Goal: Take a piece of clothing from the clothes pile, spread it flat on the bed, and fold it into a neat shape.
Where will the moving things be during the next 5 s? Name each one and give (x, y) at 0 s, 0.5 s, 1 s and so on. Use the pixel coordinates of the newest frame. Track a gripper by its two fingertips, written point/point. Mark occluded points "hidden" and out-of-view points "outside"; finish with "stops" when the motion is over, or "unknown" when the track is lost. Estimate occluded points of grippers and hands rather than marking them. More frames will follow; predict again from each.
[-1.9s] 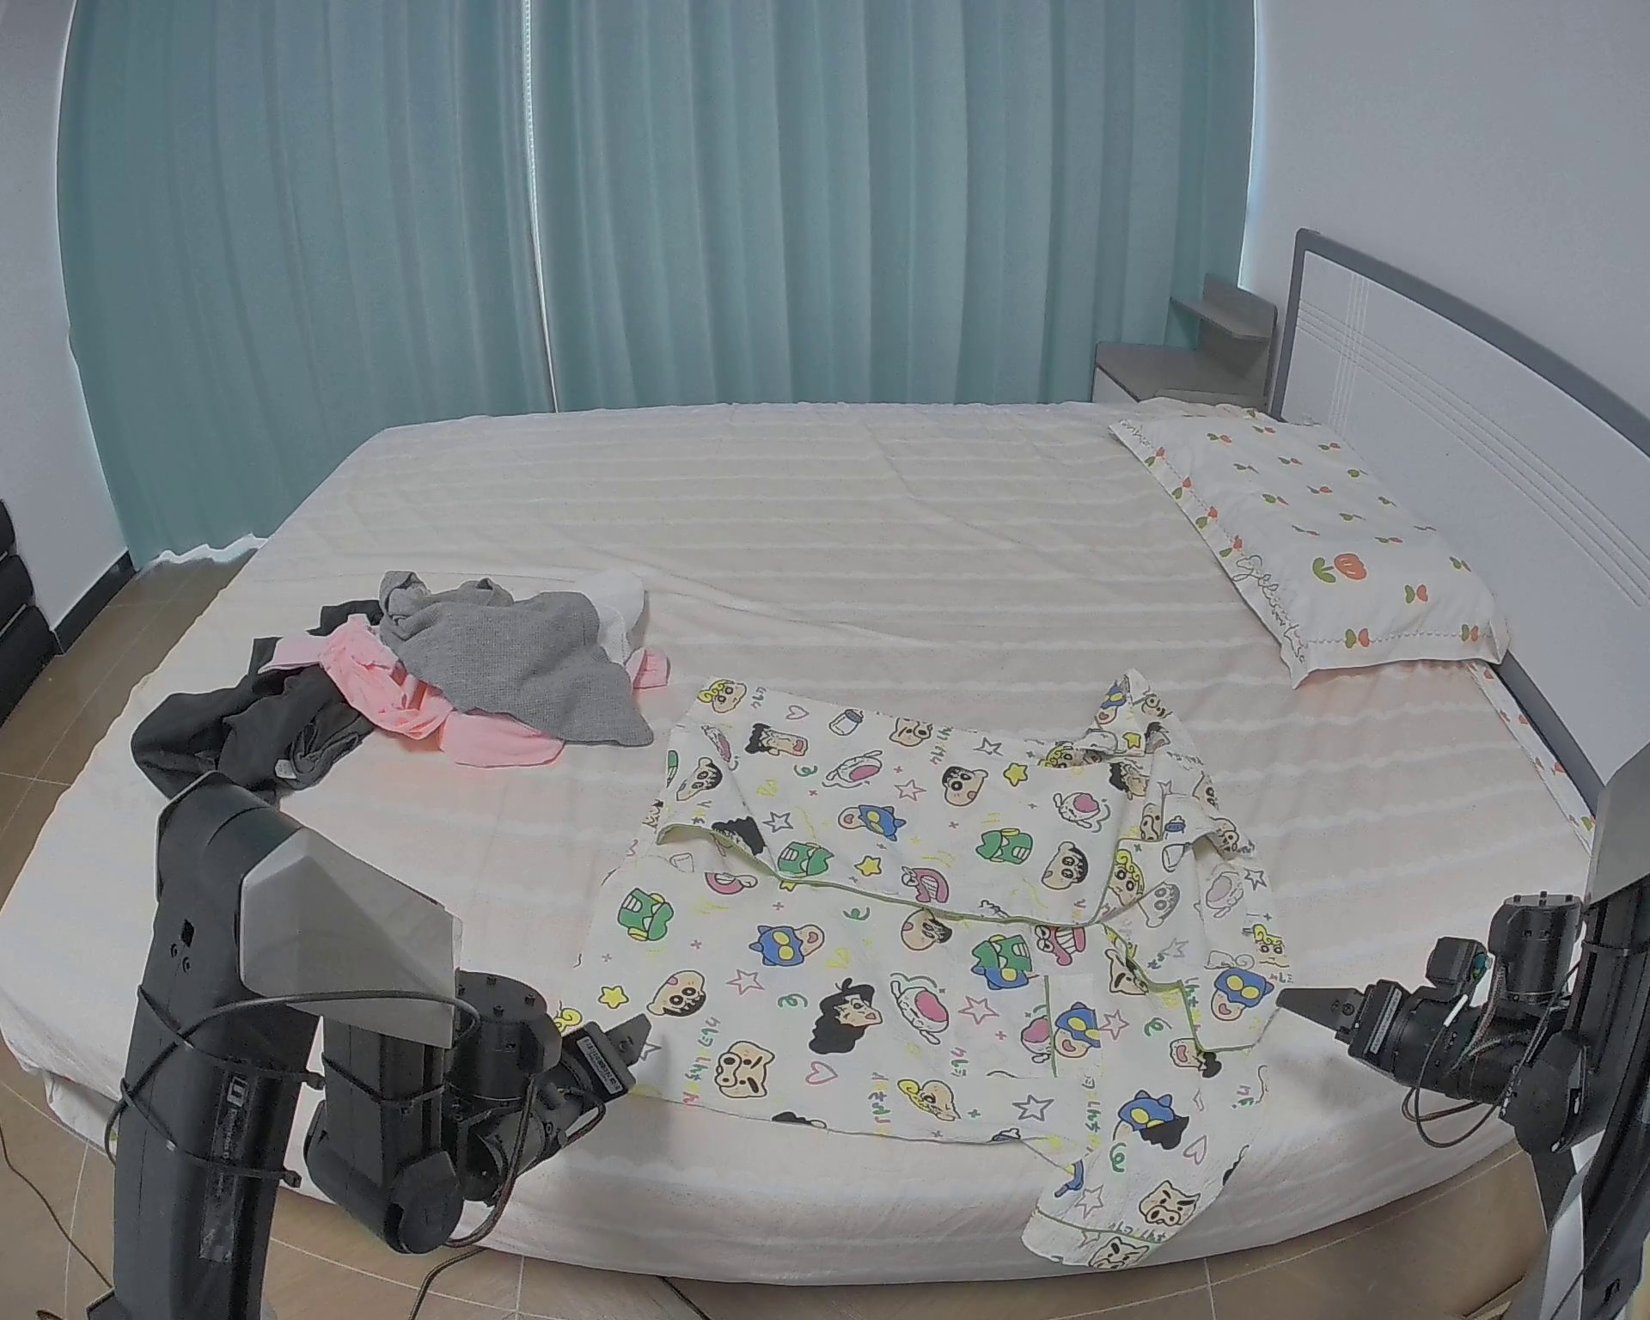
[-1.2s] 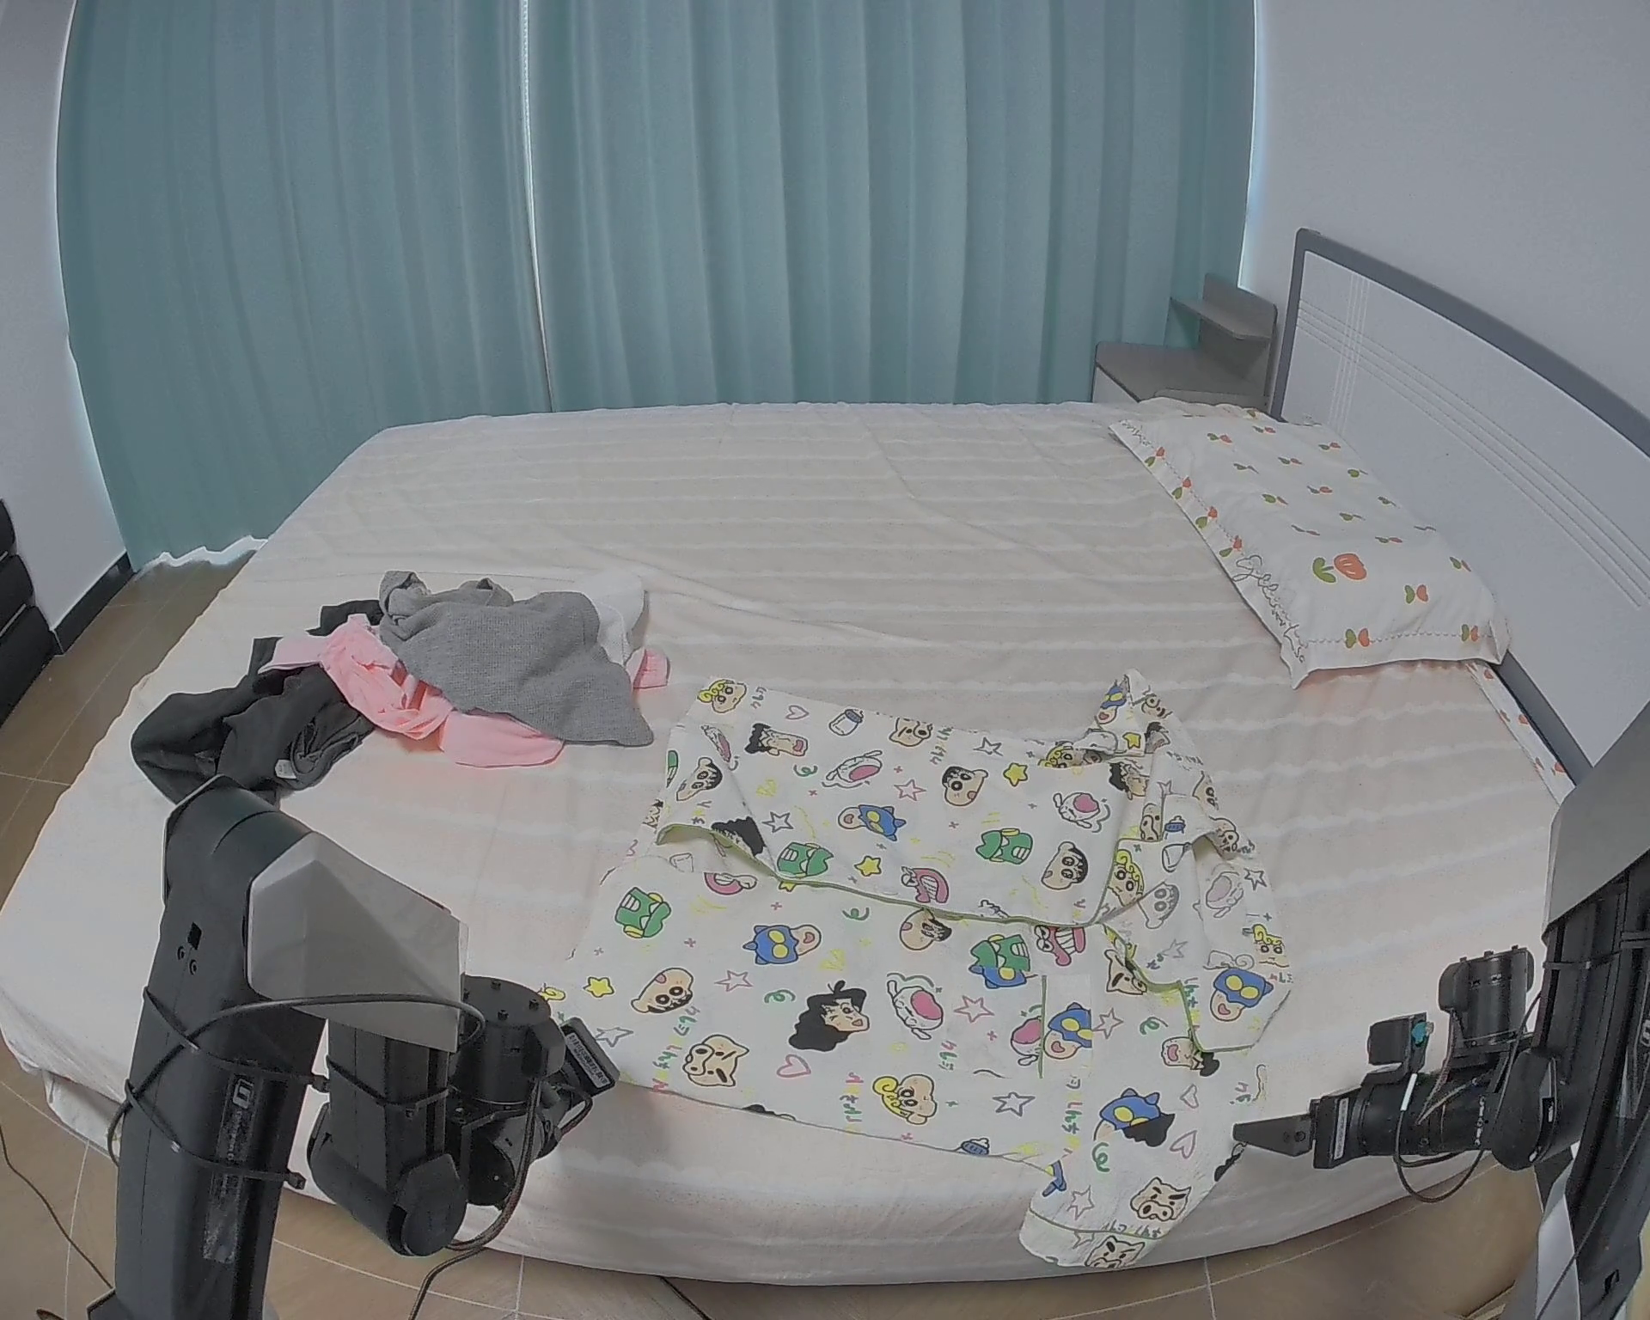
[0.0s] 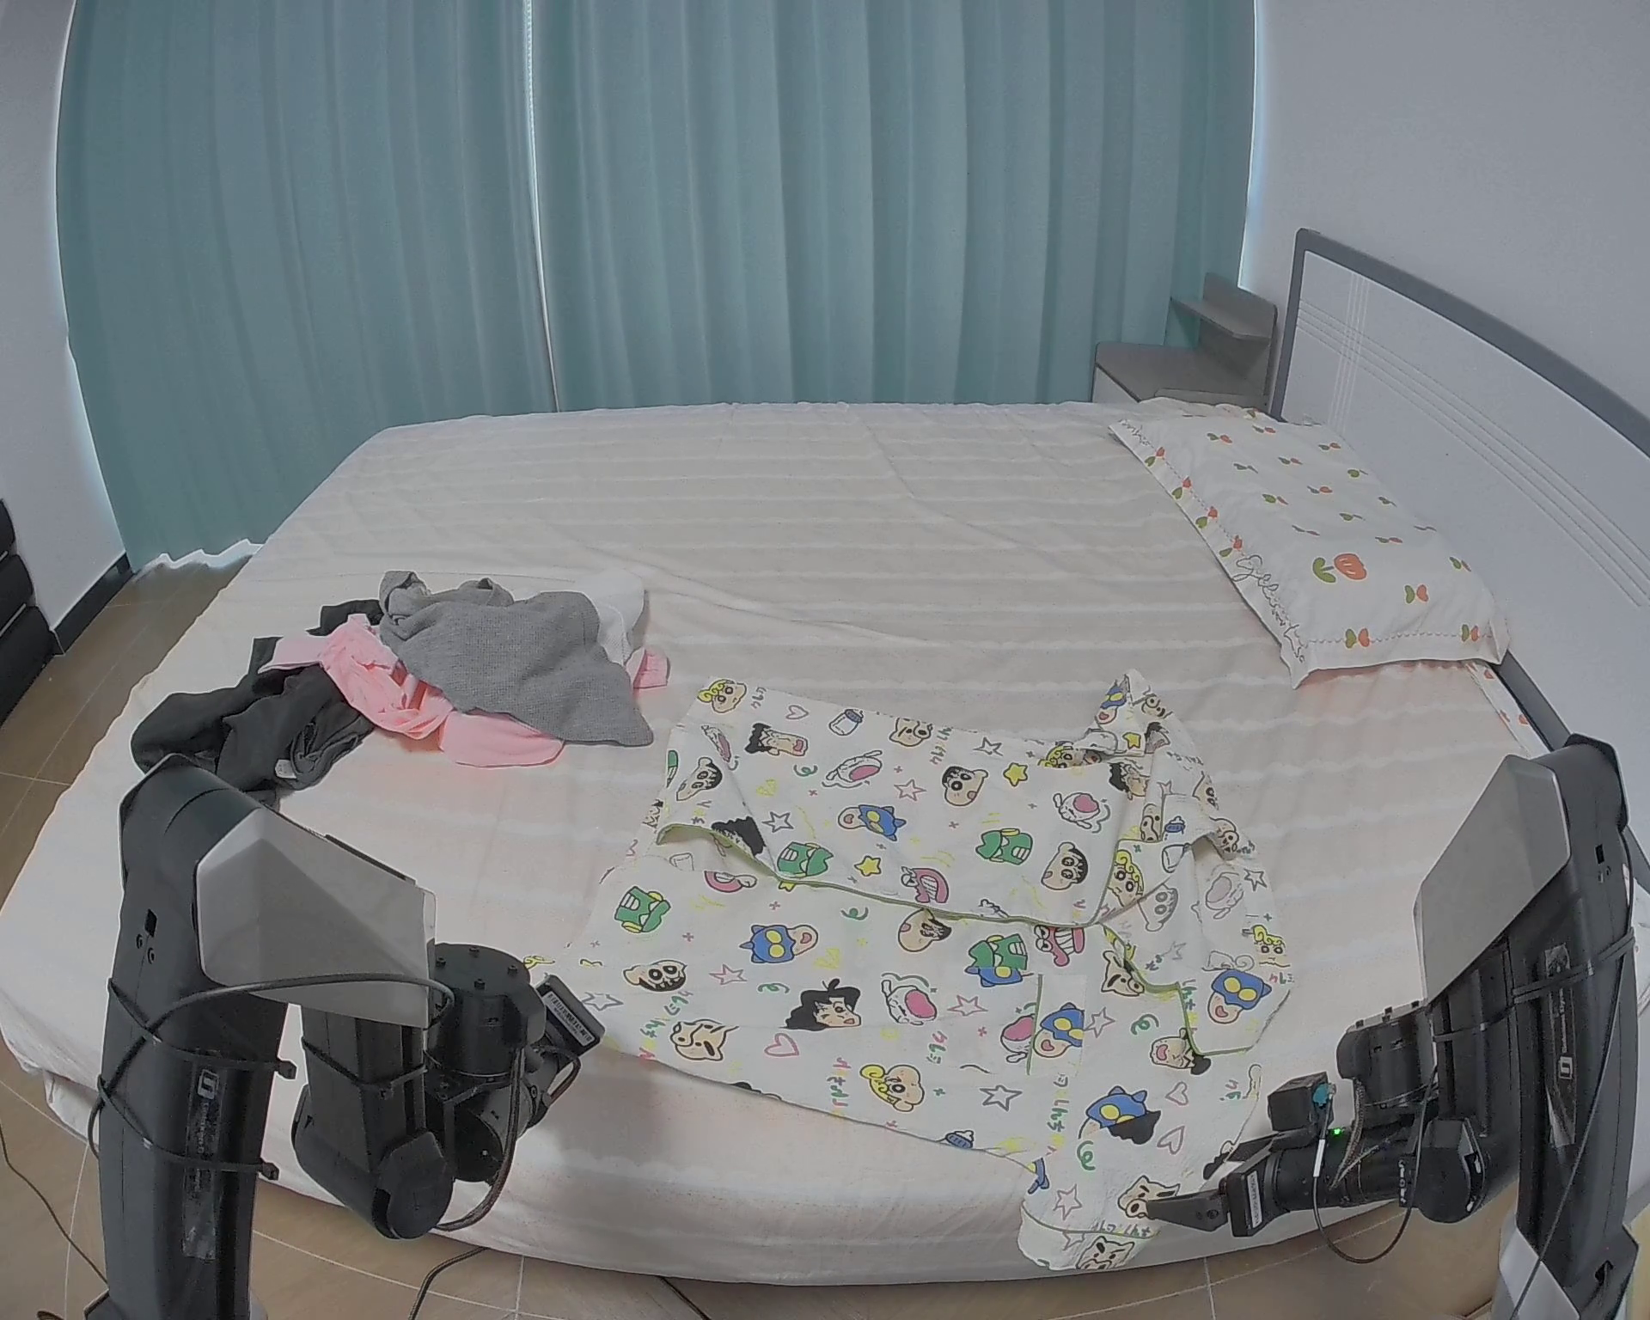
robot's left gripper: (552, 998)/(555, 996) (554, 1000)/(557, 997) (554, 1001)/(558, 998) (555, 1012)/(559, 1009) (561, 1040)/(565, 1037) stops
robot's right gripper: (1151, 1207)/(1229, 1159) (1140, 1210)/(1213, 1162) (1140, 1202)/(1212, 1154) (1190, 1170)/(1193, 1168) (1226, 1124)/(1229, 1123) (1248, 1076)/(1251, 1074) (1242, 944)/(1245, 943) (1205, 961)/(1245, 955) (1248, 972)/(1302, 970) (1230, 1060)/(1285, 1027) (1191, 1072)/(1246, 1034)

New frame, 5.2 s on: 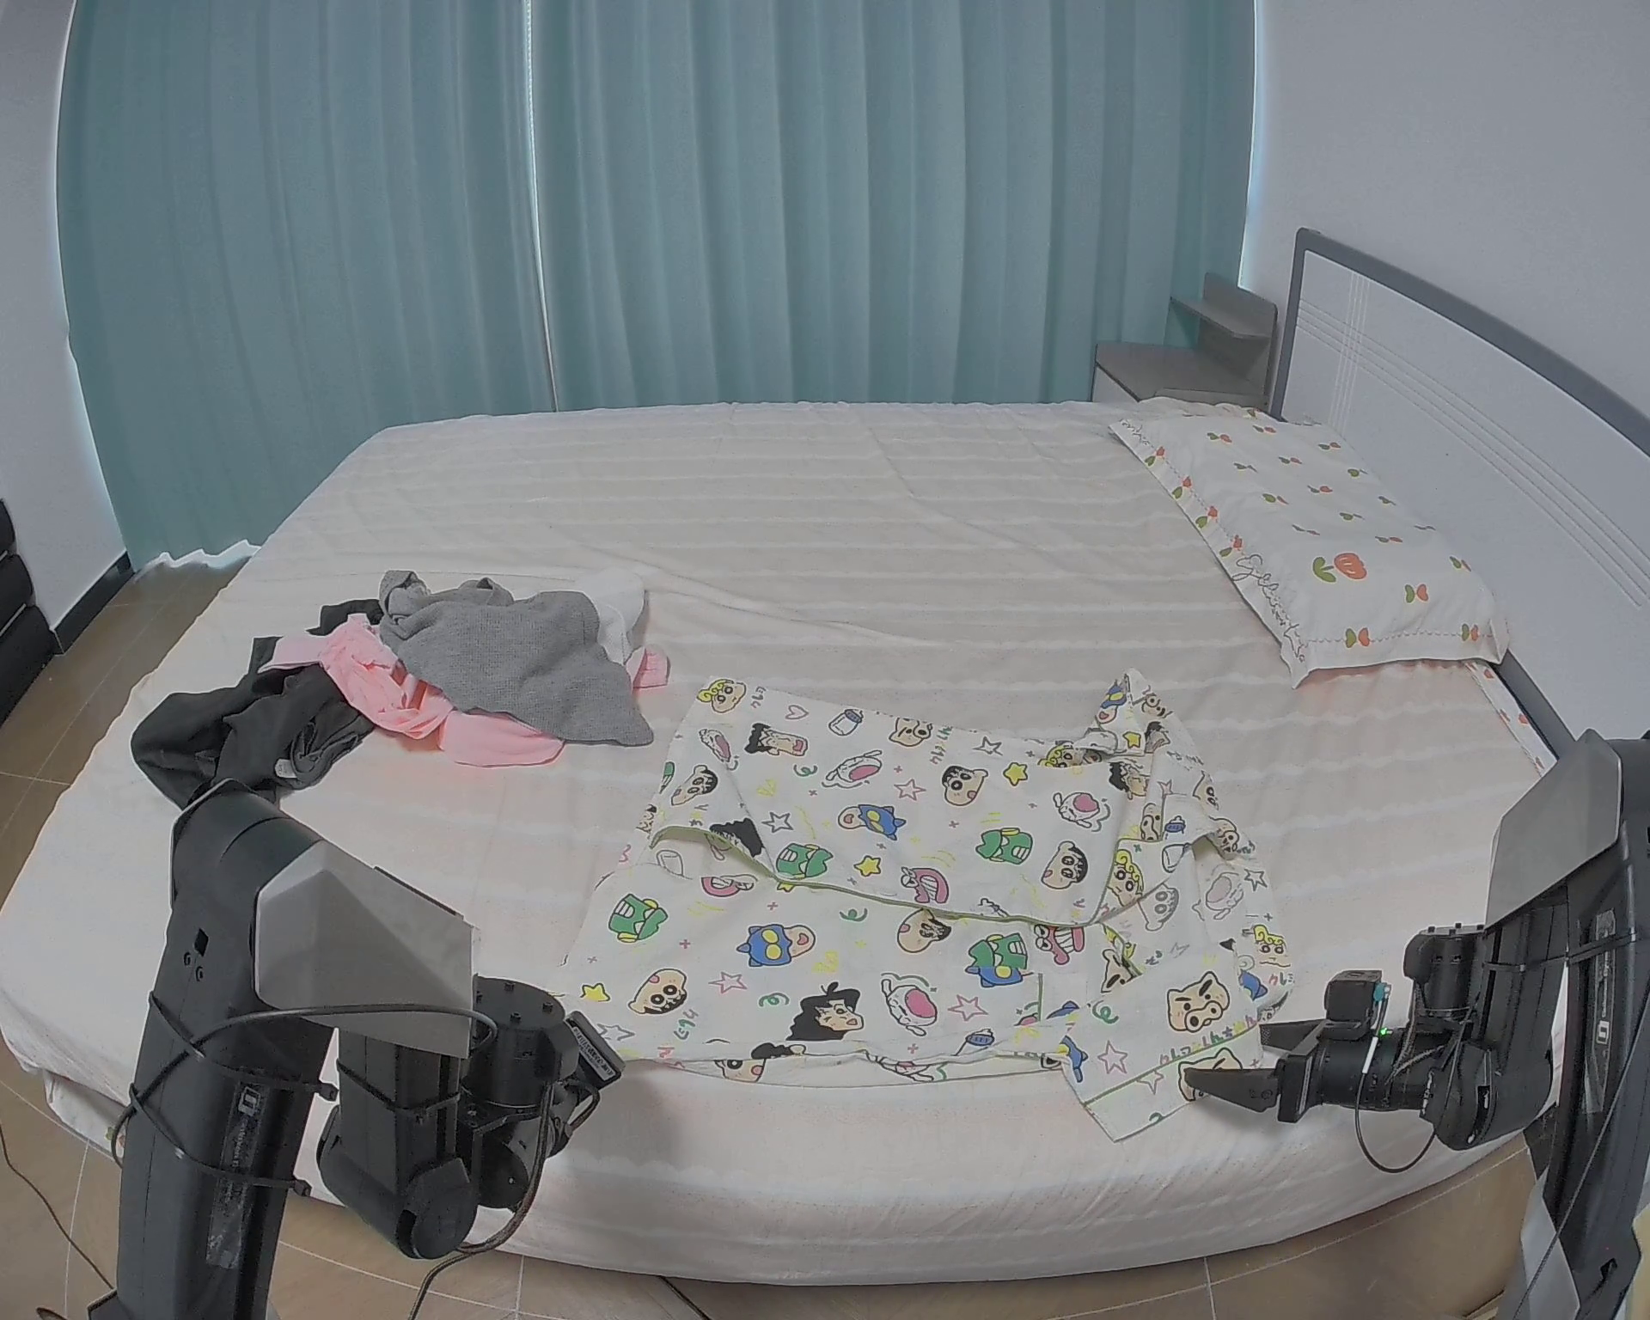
white cartoon-print pajama shirt: (931, 910) (931, 910) (933, 920) (936, 932) (936, 933) (936, 935) (938, 941) (938, 946) (941, 967) (944, 987) (946, 1008)
robot's left gripper: (568, 1032)/(572, 1029) (568, 1032)/(572, 1029) (568, 1033)/(572, 1031) (568, 1030)/(572, 1028) (568, 1029)/(572, 1027) (565, 1031)/(568, 1029) (572, 1023)/(576, 1021) (566, 1032)/(570, 1030) (558, 1085)/(563, 1084) (566, 1142)/(571, 1142) (554, 1175)/(559, 1175)
robot's right gripper: (1189, 1074)/(1244, 1036) (1218, 1062)/(1221, 1060) (1239, 1114)/(1242, 1113) (1234, 1124)/(1265, 1105) (1215, 1153)/(1262, 1121) (1241, 1137)/(1243, 1135) (1259, 1167)/(1260, 1166) (1276, 1210)/(1278, 1208) (1302, 1261)/(1303, 1259) (1316, 1294)/(1317, 1292) (1325, 1309)/(1327, 1307)

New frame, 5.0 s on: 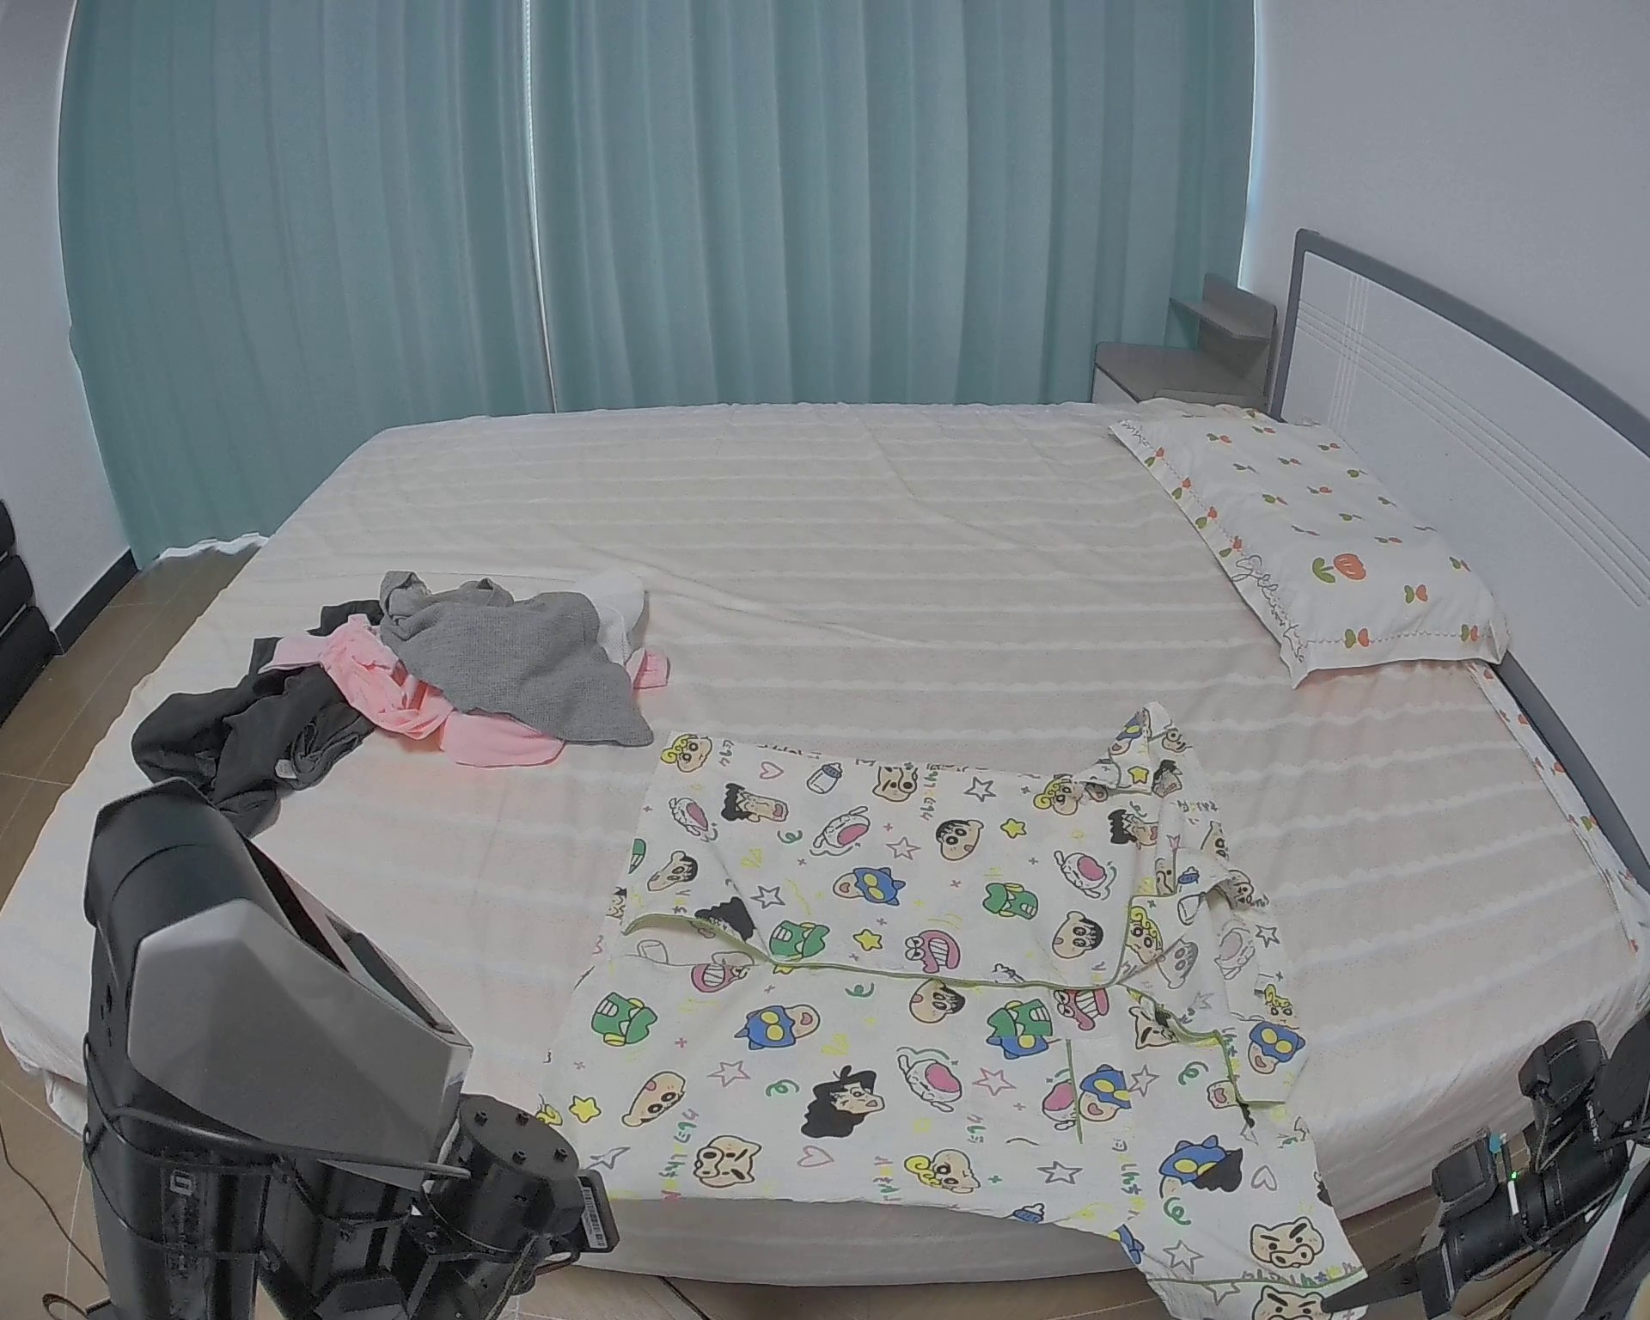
white cartoon-print pajama shirt: (946, 1008) (946, 1021) (953, 1018) (961, 1000) (962, 974) (957, 955) (951, 951) stops
robot's left gripper: (554, 1175)/(559, 1175) (552, 1207)/(558, 1208) (570, 1142)/(575, 1142) (583, 1080)/(588, 1080) (577, 1020)/(582, 1019) (585, 977)/(590, 976) (608, 962)/(613, 961) (615, 947)/(619, 946) (609, 949)/(643, 939) (538, 939)/(643, 897) (466, 932)/(561, 875)
robot's right gripper: (1325, 1309)/(1327, 1307) (1332, 1308)/(1334, 1306) (1343, 1255)/(1345, 1253) (1370, 1171)/(1372, 1169) (1374, 1093)/(1376, 1091) (1351, 1026)/(1352, 1024) (1331, 979)/(1333, 978) (1315, 939)/(1316, 938) (1301, 924)/(1302, 922) (1295, 912)/(1296, 911) (1270, 926)/(1307, 899)

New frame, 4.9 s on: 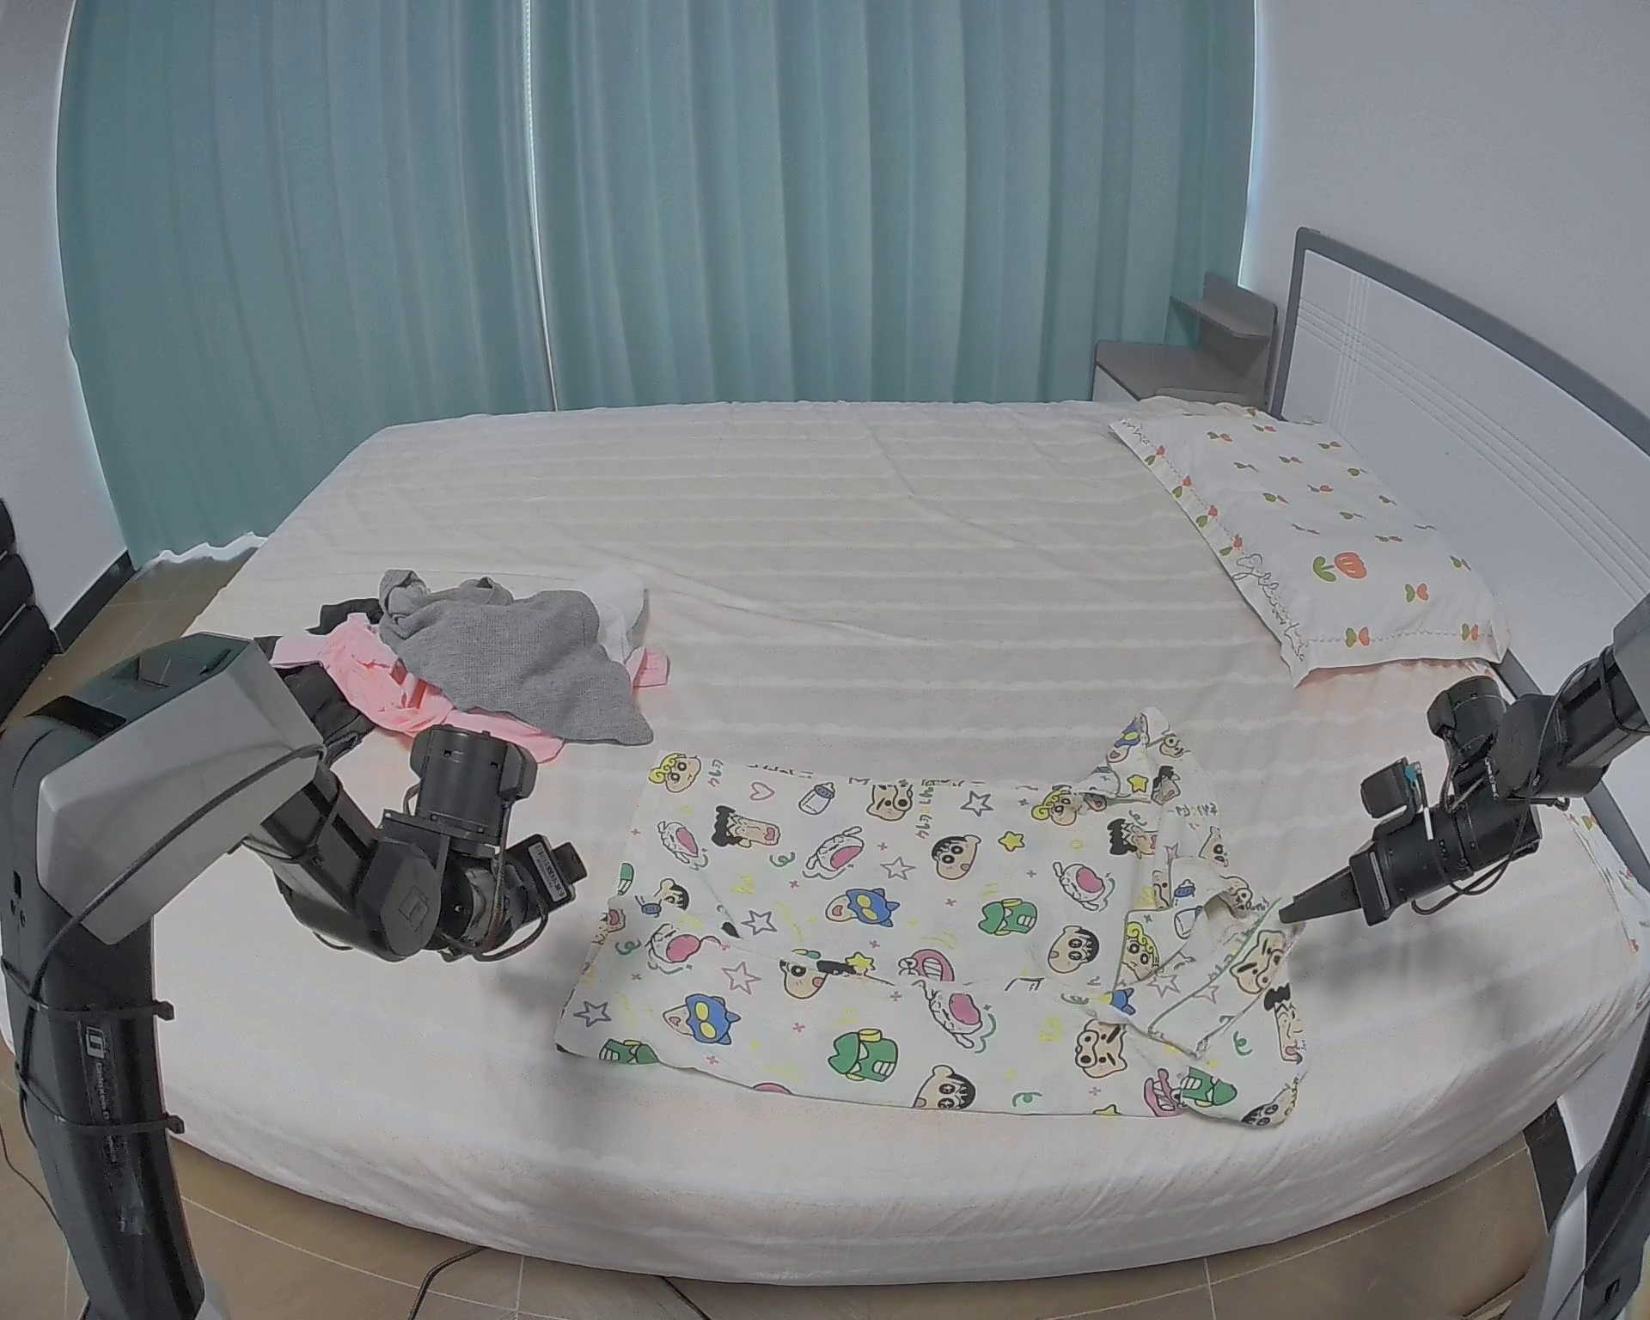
robot's left gripper: (470, 927)/(568, 875) (475, 944)/(554, 864) (485, 947)/(542, 846) (496, 962)/(554, 863) (508, 979)/(569, 883) (507, 990)/(570, 895) (511, 995)/(574, 905) (515, 1015)/(581, 928) stops
robot's right gripper: (1277, 920)/(1299, 903) (1306, 912)/(1344, 908) (1356, 911)/(1371, 920) (1353, 791)/(1360, 857) (1343, 847)/(1383, 888) (1256, 852)/(1312, 925) (1216, 966)/(1273, 1036) (1196, 965)/(1254, 1034) (1189, 967)/(1249, 1031) (1182, 968)/(1245, 1031) (1212, 1003)/(1215, 1006)

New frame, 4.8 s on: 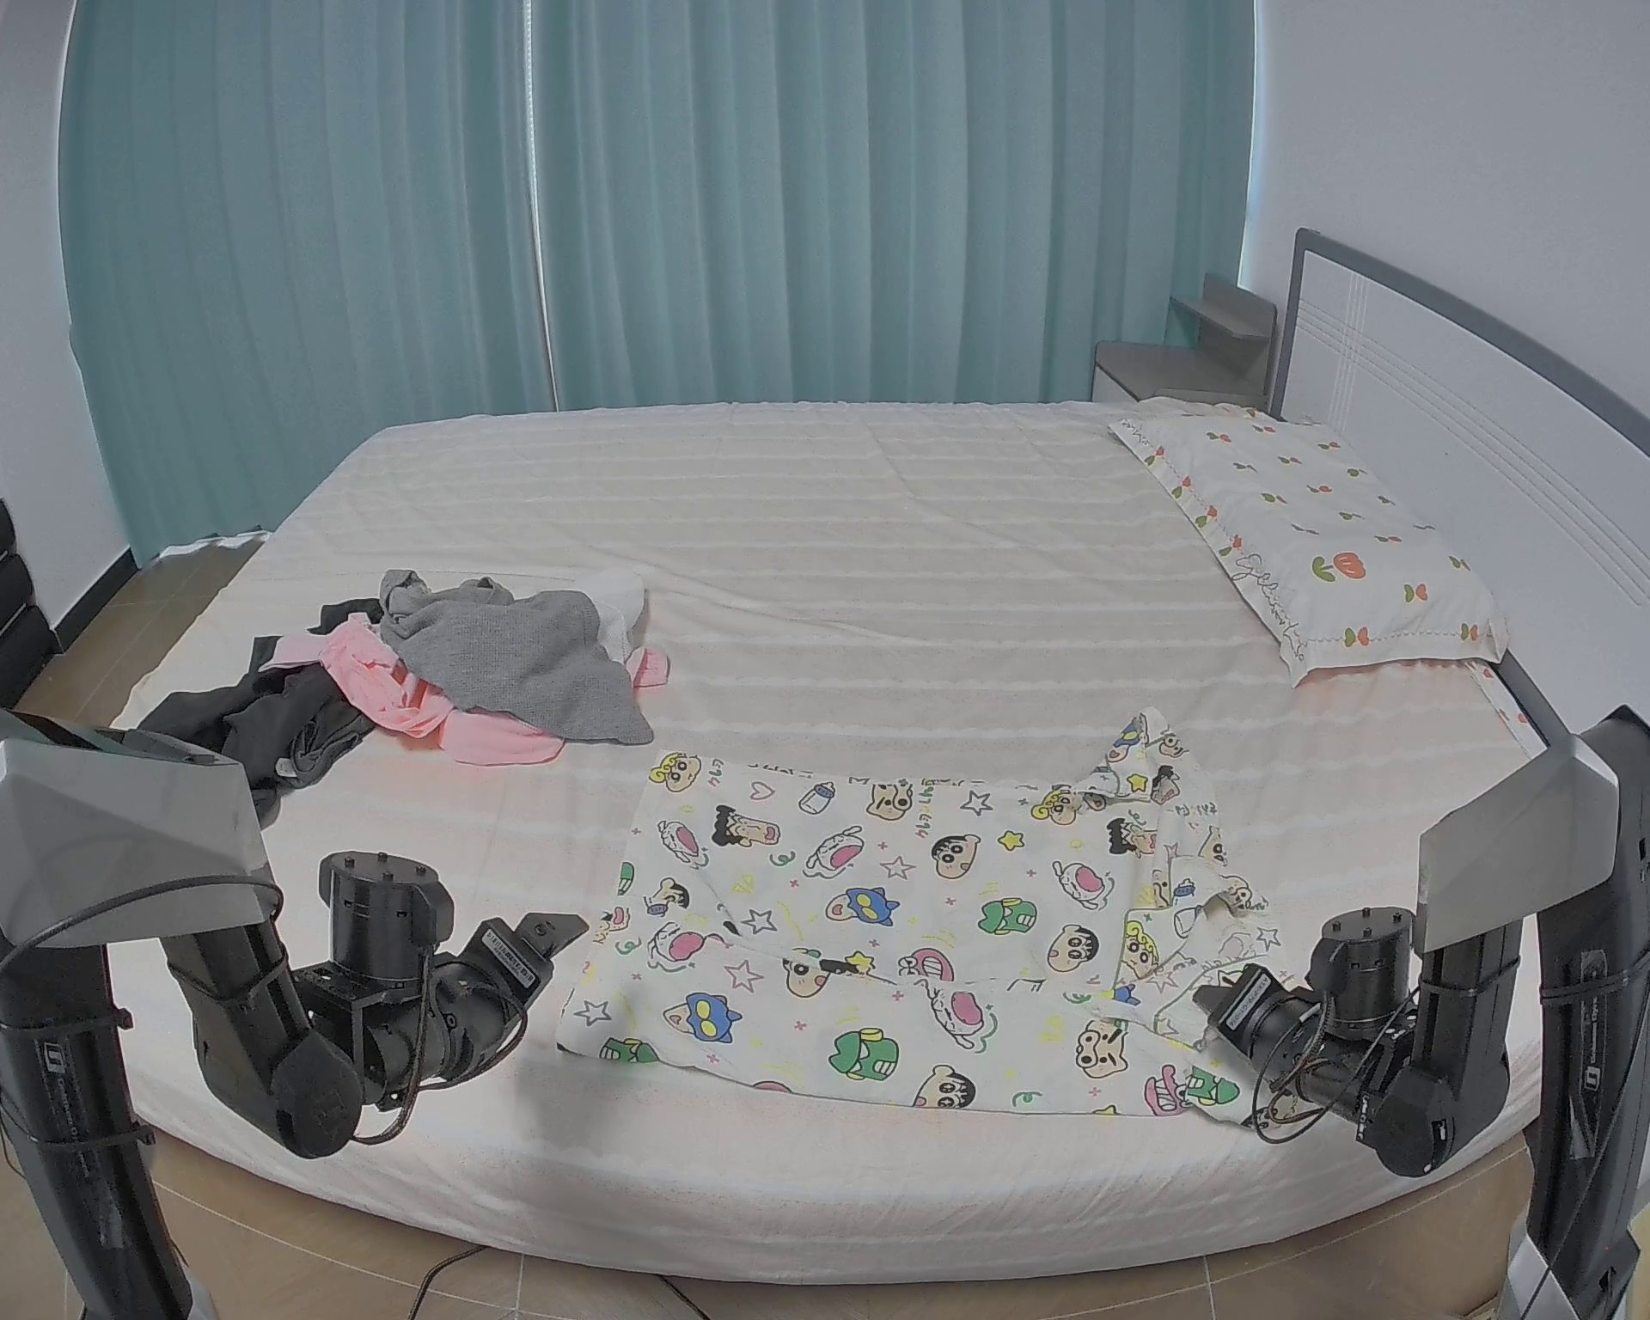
robot's left gripper: (514, 1015)/(580, 929) (514, 1015)/(580, 928) (514, 1016)/(581, 930) (528, 1020)/(597, 936) (534, 1029)/(603, 947) (535, 1030)/(604, 948) (535, 1032)/(604, 949) (535, 1032)/(605, 950) (541, 1033)/(610, 952) (549, 1042)/(617, 965) (552, 1055)/(622, 981)
robot's right gripper: (1206, 996)/(1218, 1009) (1217, 1000)/(1219, 1003) (1220, 959)/(1223, 962) (1217, 967)/(1221, 970) (1209, 929)/(1213, 932) (1201, 957)/(1206, 959) (1179, 983)/(1203, 992) (1155, 994)/(1264, 1038) (1230, 1033)/(1319, 1059) (1255, 1084)/(1322, 1078) (1212, 1080)/(1276, 1073)

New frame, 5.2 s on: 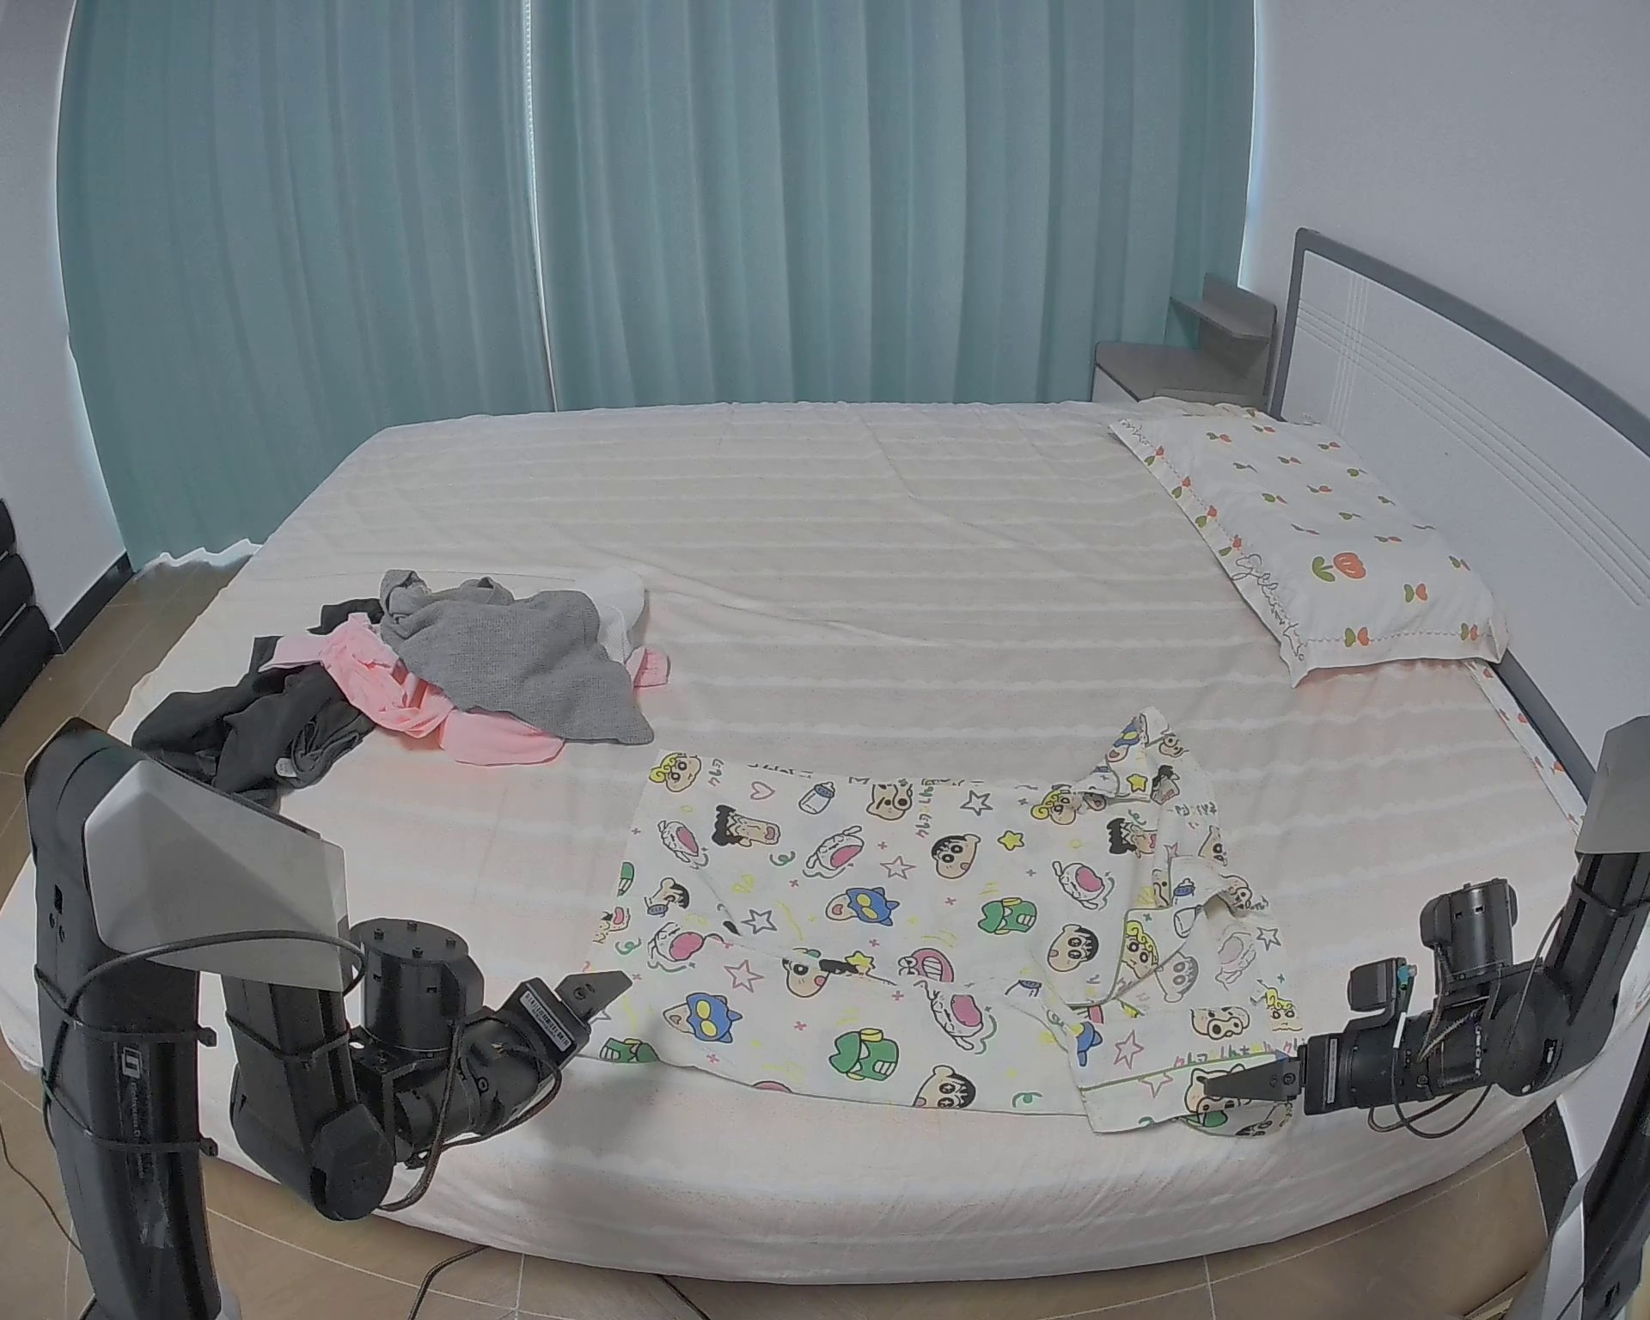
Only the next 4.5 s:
robot's left gripper: (552, 1057)/(622, 982) (552, 1057)/(622, 983) (552, 1057)/(622, 983) (552, 1057)/(622, 983) (552, 1057)/(622, 983) (552, 1046)/(620, 973) (550, 1060)/(620, 990) (550, 1061)/(621, 991) (549, 1057)/(619, 986) (539, 1009)/(595, 923)
robot's right gripper: (1208, 1087)/(1272, 1080) (1246, 1098)/(1248, 1097) (1254, 1123)/(1257, 1122) (1247, 1076)/(1312, 1074) (1072, 928)/(1151, 967) (959, 978)/(1052, 1011) (925, 989)/(1028, 1016) (929, 957)/(1037, 977) (956, 889)/(1062, 923) (1174, 878)/(1257, 935)

